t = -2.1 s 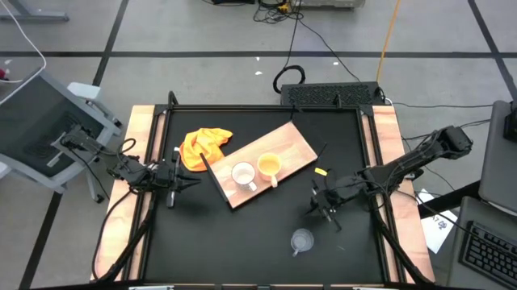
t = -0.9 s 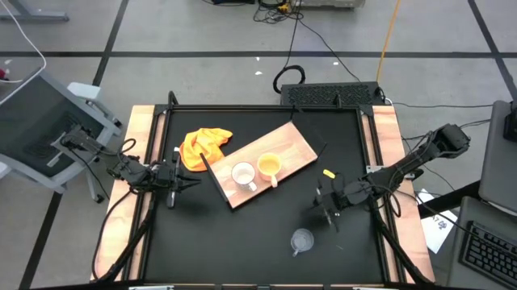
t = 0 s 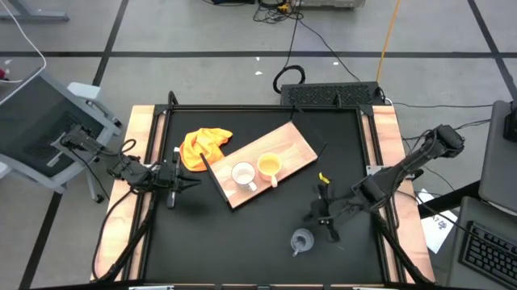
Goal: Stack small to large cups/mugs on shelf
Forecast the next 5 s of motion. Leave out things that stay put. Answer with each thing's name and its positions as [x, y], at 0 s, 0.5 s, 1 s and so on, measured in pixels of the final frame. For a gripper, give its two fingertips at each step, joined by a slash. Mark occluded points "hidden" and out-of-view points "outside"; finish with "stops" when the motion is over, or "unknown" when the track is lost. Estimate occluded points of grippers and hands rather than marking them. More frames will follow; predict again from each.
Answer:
right gripper: [303, 218]/[304, 221] [301, 222]/[304, 230] [300, 223]/[305, 235] [301, 223]/[306, 236] [302, 225]/[307, 237] [303, 227]/[307, 239] stops

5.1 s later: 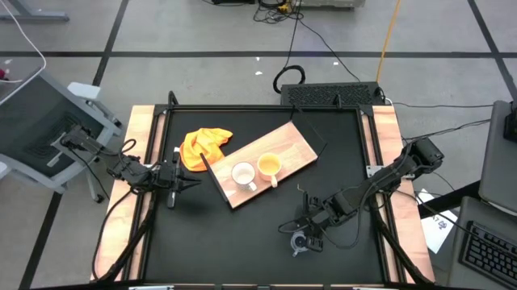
small clear plastic cup: [302, 241] [302, 241] [308, 244] [314, 242] [313, 228] [311, 212] [313, 201] [316, 190] [312, 179] [306, 169] [301, 158]
right gripper: [305, 229]/[305, 242] [304, 230]/[305, 241] [307, 234]/[308, 238] [310, 234]/[312, 237] [309, 220]/[310, 224] [307, 205]/[308, 208] [310, 192]/[311, 196] [315, 180]/[316, 183] [311, 169]/[312, 172] [305, 159]/[306, 162] [299, 149]/[301, 152]

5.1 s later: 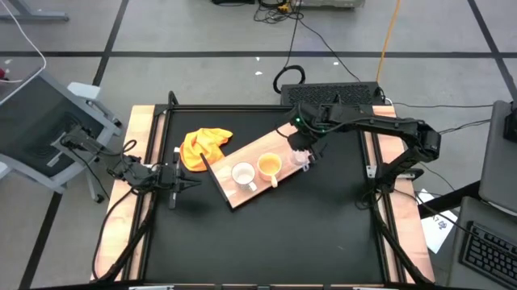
right gripper: [298, 147]/[300, 150] [296, 145]/[297, 148] [295, 144]/[296, 147] [293, 143]/[295, 147] stops

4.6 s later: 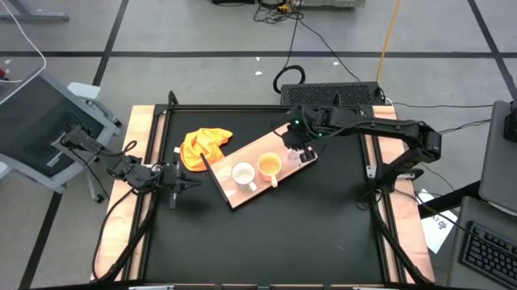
left gripper: [203, 182]/[203, 184] [201, 180]/[201, 182] [197, 171]/[197, 173] [189, 162]/[190, 164] [189, 160]/[190, 161] [193, 165]/[193, 166] [195, 170]/[195, 172] [198, 169]/[198, 171] [201, 164]/[201, 166] [205, 165]/[205, 167] [206, 169]/[206, 171]
right gripper: [288, 142]/[293, 152] [291, 146]/[293, 153] [312, 155]/[313, 158] [325, 159]/[325, 161] [326, 164]/[326, 165] [322, 168]/[322, 169] [320, 170]/[320, 172] [318, 169]/[318, 170] [317, 166]/[317, 168] [319, 161]/[319, 162] [319, 167]/[319, 168]

